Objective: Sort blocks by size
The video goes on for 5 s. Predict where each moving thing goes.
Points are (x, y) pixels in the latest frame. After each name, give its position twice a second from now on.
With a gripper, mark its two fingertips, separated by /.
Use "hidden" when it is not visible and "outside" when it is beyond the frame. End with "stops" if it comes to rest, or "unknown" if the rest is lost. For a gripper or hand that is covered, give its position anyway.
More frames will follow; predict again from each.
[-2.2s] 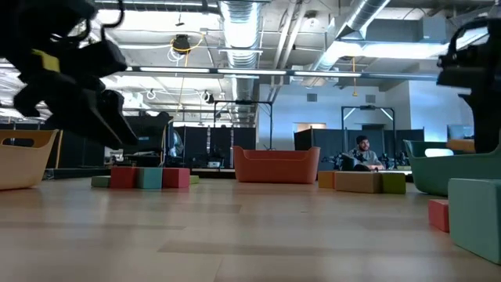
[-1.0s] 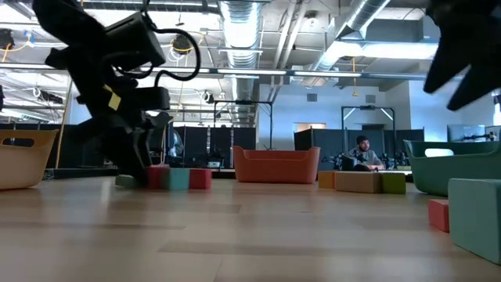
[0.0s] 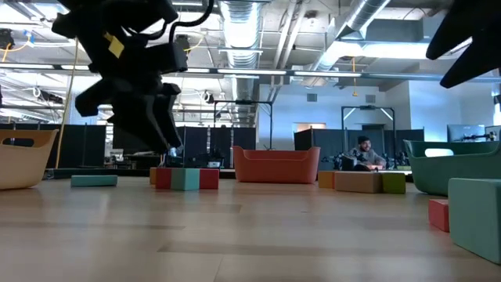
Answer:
red cube: (168, 178) (171, 178) (174, 178) (165, 179) (158, 179) (132, 161) (105, 144) (65, 120) (7, 94) hidden hidden
teal cube: (186, 179) (200, 179) (215, 179) (221, 179) stops
robot's left gripper: (177, 139)/(166, 144) (173, 158)/(160, 162) (169, 179)/(157, 185) (160, 164)/(146, 166) (173, 154)/(150, 161) (165, 186)/(141, 193) (140, 178)/(127, 180) (58, 114)/(40, 112) outside outside (107, 62)/(82, 48)
robot's right gripper: (423, 55)/(438, 85) (423, 32)/(433, 73) (424, 47)/(434, 84) (424, 48)/(433, 85) (424, 46)/(432, 83) (423, 50)/(430, 85) (420, 45)/(425, 81) (418, 30)/(423, 74) (417, 24)/(422, 71) (418, 24)/(421, 70) (419, 18)/(417, 66)

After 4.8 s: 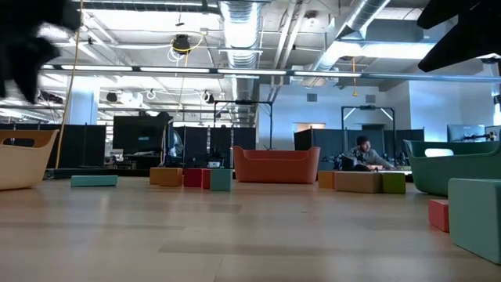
teal cube: (221, 179) (221, 179) (221, 179) (221, 179) (231, 180) (237, 180) stops
red cube: (214, 179) (214, 179) (213, 179) (212, 179) (208, 178) (182, 147) (80, 87) hidden hidden hidden hidden
crimson rectangular block: (194, 177) (194, 177) (194, 177) (192, 177) (191, 177) (186, 177) stops
orange cube: (171, 177) (171, 177) (170, 177) (170, 177) (169, 177) (159, 177) (152, 176) stops
robot's left gripper: (29, 95)/outside (189, 84)/(171, 85) (211, 151)/(199, 161) (212, 169)/(202, 174) (222, 174)/(217, 179) (197, 158)/(192, 161) (98, 73)/(87, 68) outside outside (84, 68)/(63, 48) (188, 81)/(189, 70)
robot's right gripper: (419, 21)/(419, 67) (418, 12)/(416, 62) (418, 9)/(415, 60) (418, 8)/(413, 57) (417, 6)/(413, 57) (417, 3)/(413, 55) outside/(413, 49) outside/(412, 47) outside/(422, 40) outside/(423, 39) outside/(425, 36)

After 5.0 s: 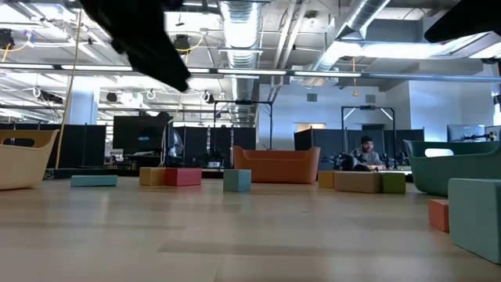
teal cube: (237, 180) (237, 180) (237, 180) (223, 167) (155, 103) (62, 63) (1, 61) hidden hidden hidden hidden
robot's left gripper: (188, 81)/(189, 70) (221, 142)/(233, 144) (234, 170)/(250, 177) (243, 175)/(249, 179) (188, 124)/(186, 125) (61, 61)/(50, 54) outside outside outside outside (59, 12)/outside
robot's right gripper: outside/(425, 36) outside/(431, 32) outside/(431, 31) outside/(431, 31) outside/(434, 30) outside/(434, 30) outside/(434, 28) outside/(444, 46) outside/(437, 102) outside/(437, 120) outside/(456, 184)

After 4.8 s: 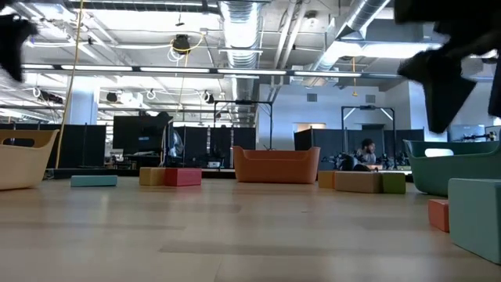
flat dark blue block: hidden hidden hidden (465, 142) (467, 79) hidden hidden hidden hidden hidden hidden
robot's left gripper: (13, 71)/outside outside outside outside outside outside outside outside outside outside outside
robot's right gripper: outside/(435, 136) outside/(465, 208) outside/(482, 226) (492, 141)/(458, 141) outside/(499, 81) outside outside outside outside outside outside/(449, 178)

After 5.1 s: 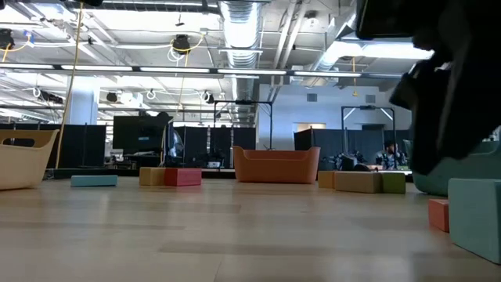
long flat red block: (454, 216) (454, 216) (453, 216) hidden hidden (439, 178) (451, 107) (490, 74) (497, 111) hidden hidden
large teal block: (477, 219) (477, 219) (477, 219) (470, 221) (467, 222) stops
robot's right gripper: (470, 156)/(428, 175) outside outside outside/(495, 229) (470, 230)/(431, 217) (475, 213)/(449, 208) (440, 97)/(421, 102) outside outside outside (487, 145)/(496, 140)

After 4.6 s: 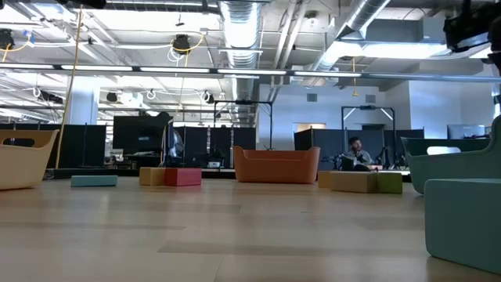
robot's left gripper: outside outside outside outside outside outside (113, 25)/(81, 1) (141, 110)/(142, 118) (143, 148)/(151, 155) (146, 165)/(157, 170) (151, 170)/(156, 172)
robot's right gripper: outside (481, 152)/(490, 145) (483, 165)/(489, 153) (476, 170)/(485, 158) (471, 168)/(480, 158) (457, 140)/(465, 133) (409, 91)/(414, 95) (459, 34)/(448, 56) outside/(498, 63) outside outside/(499, 46)

